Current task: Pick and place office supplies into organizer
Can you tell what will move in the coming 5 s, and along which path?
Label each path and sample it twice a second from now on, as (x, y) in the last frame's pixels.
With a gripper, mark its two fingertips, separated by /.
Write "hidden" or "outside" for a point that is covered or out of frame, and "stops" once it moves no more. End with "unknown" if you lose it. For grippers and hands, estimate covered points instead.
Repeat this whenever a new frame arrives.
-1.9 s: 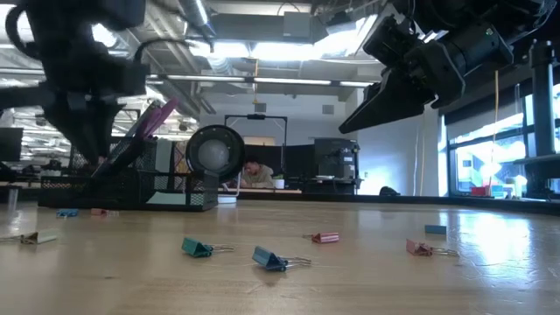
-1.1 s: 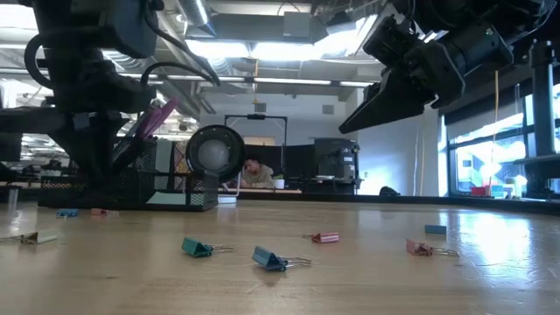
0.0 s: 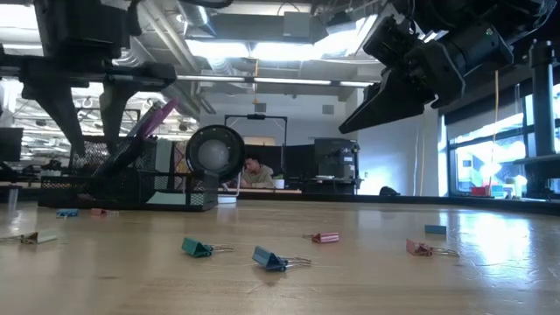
blue binder clip: (67, 213) (67, 213) (65, 213) (59, 213) (57, 213) (67, 191) (91, 169) (104, 162) (105, 165) (106, 171) (104, 187)
robot's left gripper: (111, 154)/(86, 156) (82, 204)/(51, 206) (75, 213)/(46, 214) (65, 221)/(46, 222) (61, 221)/(45, 222) (73, 194)/(59, 196) (109, 160)/(101, 162) (103, 159)/(98, 161) (100, 166)/(94, 168) (104, 165)/(96, 169) (100, 165)/(87, 169)

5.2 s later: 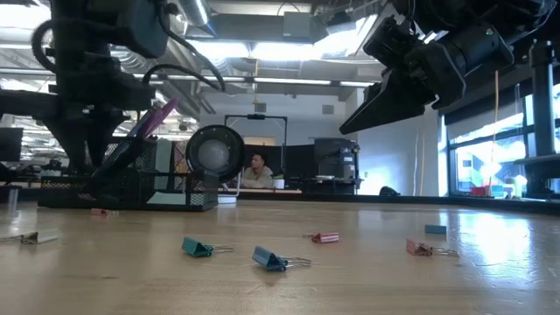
robot's left gripper: (96, 164)/(81, 168) (106, 150)/(87, 152) (118, 147)/(93, 151) (119, 180)/(98, 182) (113, 197)/(94, 196) (121, 198)/(103, 198) (119, 198)/(100, 198) (131, 195)/(108, 196) (126, 195)/(95, 197) (117, 197)/(85, 199) (112, 206)/(85, 204)

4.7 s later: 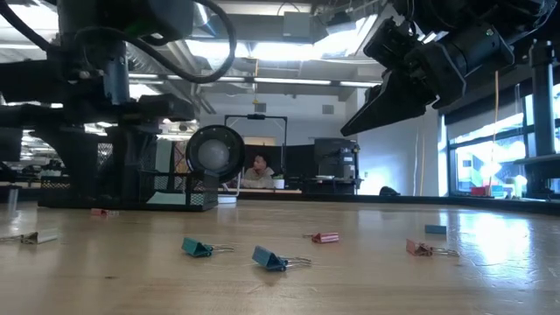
pink binder clip: (101, 212) (101, 212) (101, 212) (101, 212) (101, 212) (101, 212) (103, 211) (107, 201) (115, 178) (120, 161) (117, 166)
robot's left gripper: (119, 197)/(88, 198) (117, 210)/(91, 210) (116, 212)/(89, 211) (115, 219)/(91, 218) (110, 220)/(94, 219) (105, 221)/(94, 220) (104, 219)/(93, 220) (101, 216)/(94, 217) (115, 170)/(110, 170) (119, 160)/(117, 162) (117, 169)/(115, 171)

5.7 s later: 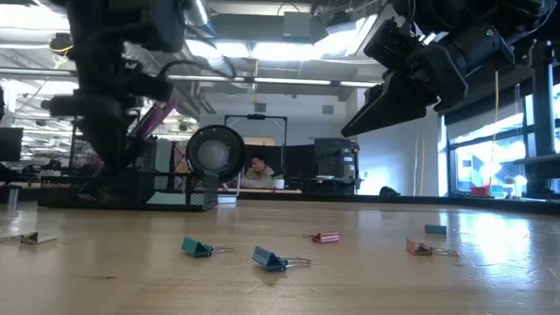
pink binder clip: (112, 173) (110, 198) stops
pale yellow binder clip: (35, 237) (35, 237) (35, 237) (35, 237) (35, 237) (35, 237) (35, 237) (35, 237) (32, 238) (29, 239) (47, 205)
robot's left gripper: (118, 165)/(114, 169) (145, 127)/(136, 124) (124, 143)/(92, 134) (45, 183)/outside (43, 206)/outside (63, 206)/(15, 213) (69, 206)/(15, 213) (54, 234)/outside (47, 250)/outside (44, 253)/(4, 268) (54, 252)/(33, 260)

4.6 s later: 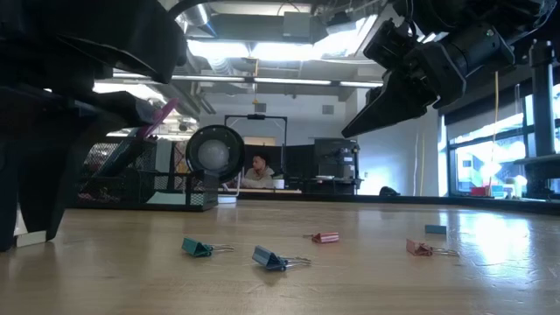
pale yellow binder clip: (28, 239) (52, 197) (74, 154) (86, 119) (89, 141) (90, 157) (91, 173) (91, 189) (91, 193) stops
robot's left gripper: (45, 254)/(6, 267) (51, 252)/(33, 259) (73, 150)/(63, 151) (90, 119)/(86, 122) (88, 140)/(84, 142) (87, 164)/(85, 166) (92, 166)/(90, 169) (91, 166)/(87, 171) (116, 138)/(109, 138) (200, 56)/(186, 29) (201, 109)/(192, 90)

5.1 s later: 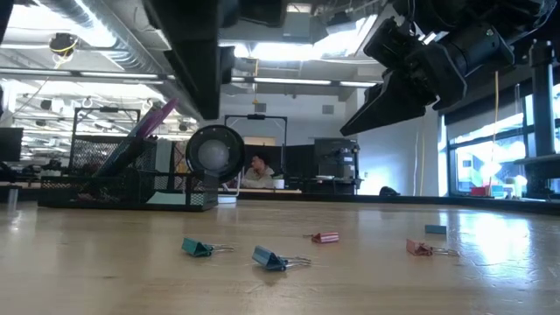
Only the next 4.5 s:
green binder clip: (201, 248) (201, 248) (201, 248) (201, 248) (209, 249) (211, 248) (213, 246) (198, 239) (160, 183) (118, 110)
robot's left gripper: (206, 116)/(202, 96) (224, 171)/(236, 153) (187, 178)/(202, 173) (178, 203)/(195, 200) (175, 246)/(189, 249) (184, 249)/(201, 252) (188, 266)/(200, 269) (173, 254)/(179, 258) (161, 189)/(159, 192) (119, 95)/(114, 96)

